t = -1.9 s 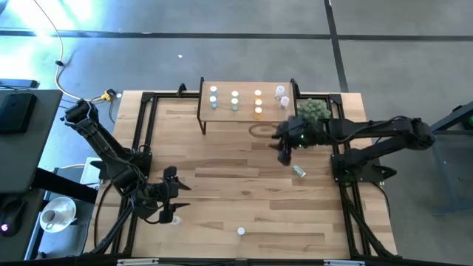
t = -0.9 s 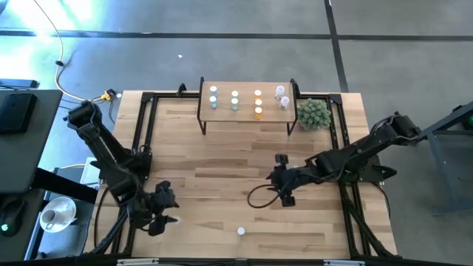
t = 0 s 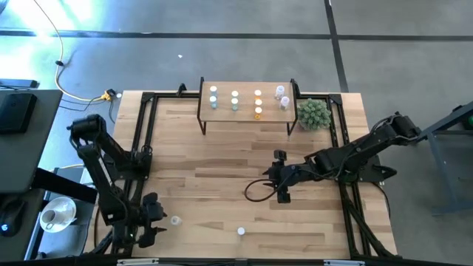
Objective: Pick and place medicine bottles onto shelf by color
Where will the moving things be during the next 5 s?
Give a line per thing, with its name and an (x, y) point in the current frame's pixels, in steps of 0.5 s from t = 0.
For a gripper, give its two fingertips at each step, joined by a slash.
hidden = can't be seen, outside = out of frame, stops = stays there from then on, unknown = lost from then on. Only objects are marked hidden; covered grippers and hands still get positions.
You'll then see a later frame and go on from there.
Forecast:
white medicine bottle: (176, 220) (176, 220) (176, 220) (185, 213) (196, 204) (209, 195) (221, 184) (226, 177) stops
robot's left gripper: (167, 217)/(167, 230) (175, 218)/(176, 230) (179, 216)/(180, 227) (182, 215)/(183, 222) (196, 199)/(197, 206) (215, 196)/(215, 204) (226, 181)/(226, 189) (229, 174)/(229, 181) (228, 177)/(229, 185) (231, 176)/(231, 184) (232, 174)/(232, 182)
robot's right gripper: (263, 184)/(263, 175) (263, 184)/(263, 175) (263, 184)/(263, 175) (262, 184)/(262, 175) (257, 184)/(258, 176) (256, 185)/(256, 177) (245, 188)/(245, 179) (238, 187)/(238, 176) (228, 185)/(228, 174) (226, 183)/(226, 172) (226, 182)/(227, 172)

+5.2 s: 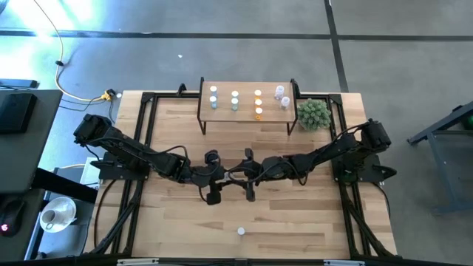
white medicine bottle: (228, 177) (229, 177) (231, 177) (248, 158) (273, 132) (283, 126) (284, 123) (285, 119) (285, 115) stops
robot's left gripper: (232, 174)/(232, 182) (232, 174)/(233, 183) (232, 173)/(233, 185) (232, 175)/(232, 188) (229, 177)/(229, 190) stops
robot's right gripper: (226, 181)/(227, 173) (227, 182)/(227, 175) (230, 182)/(230, 175) (244, 165)/(245, 158) (272, 132)/(275, 124) (279, 128)/(284, 123) (282, 119)/(287, 115) (279, 114)/(284, 110) stops

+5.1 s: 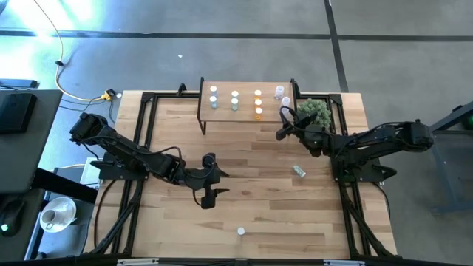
robot's right gripper: (280, 113)/(286, 109) (279, 112)/(287, 108) (279, 109)/(288, 105) (283, 97)/(292, 93) (290, 85)/(299, 82) (291, 92)/(300, 89) (294, 97)/(302, 95) (288, 102)/(296, 99) (287, 100)/(296, 97) (284, 100)/(293, 97) (289, 99)/(297, 95)

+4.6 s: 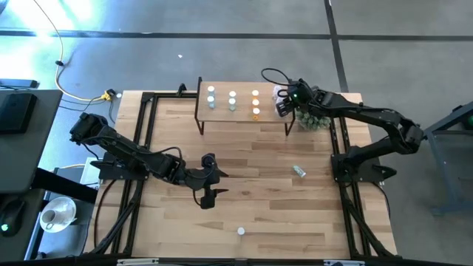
robot's left gripper: (228, 177)/(228, 190) (228, 177)/(228, 189) (228, 177)/(228, 190) (217, 177)/(218, 189) (212, 184)/(211, 197) stops
robot's right gripper: (284, 100)/(293, 97) (291, 99)/(300, 95) (301, 126)/(308, 121) (286, 160)/(290, 152) (273, 191)/(273, 181) (259, 216)/(256, 206) (249, 237)/(244, 227) (245, 239)/(240, 230) (243, 239)/(238, 230) stops

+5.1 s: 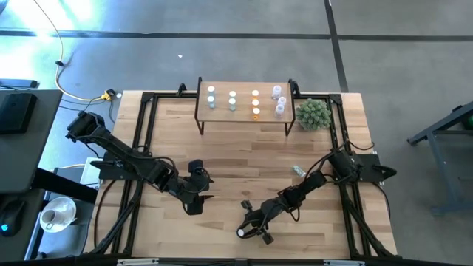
gray bottle with white cap: (241, 232) (235, 222) (233, 201) (231, 183) (229, 184) (226, 185) (225, 185) (225, 185) (226, 185) (223, 175) (220, 166)
robot's left gripper: (213, 183)/(214, 195) (214, 183)/(214, 196) (220, 183)/(220, 196) (221, 179)/(221, 192) (221, 177)/(222, 191) (225, 176)/(227, 189) (228, 178)/(229, 191) (228, 182)/(229, 190) (228, 183)/(229, 189) (227, 182)/(228, 188) (222, 163)/(223, 169)
robot's right gripper: (241, 237)/(239, 233) (235, 228)/(233, 223) (229, 189)/(228, 185) (232, 187)/(231, 183) (228, 189)/(227, 184) (226, 190)/(225, 186) (227, 190)/(226, 186) (227, 190)/(226, 186) (227, 190)/(226, 186) (228, 190)/(226, 182) (241, 189)/(239, 180)

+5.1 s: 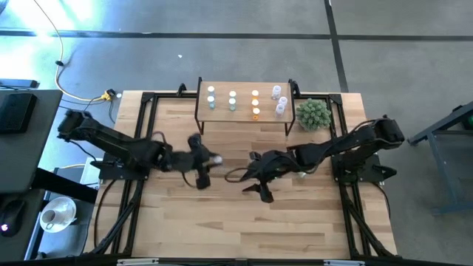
gray bottle with white cap: (217, 160) (212, 133) (207, 106) (208, 106) (209, 108) stops
robot's left gripper: (221, 157)/(222, 163) (212, 118)/(215, 123) (207, 102)/(211, 105) (210, 106)/(213, 110) (209, 106)/(213, 110) (209, 106)/(213, 110) (208, 101)/(215, 108) (199, 103)/(205, 111) (194, 125)/(198, 133) (202, 147)/(204, 155) (203, 160)/(204, 169)
robot's right gripper: (242, 190)/(240, 181) (248, 198)/(245, 188) (247, 196)/(245, 186) (247, 195)/(244, 185) (247, 195)/(245, 185) (247, 195)/(245, 185) (248, 195)/(245, 185) (250, 192)/(248, 181) (272, 169)/(273, 159) (290, 165)/(294, 157) (296, 167)/(301, 160)

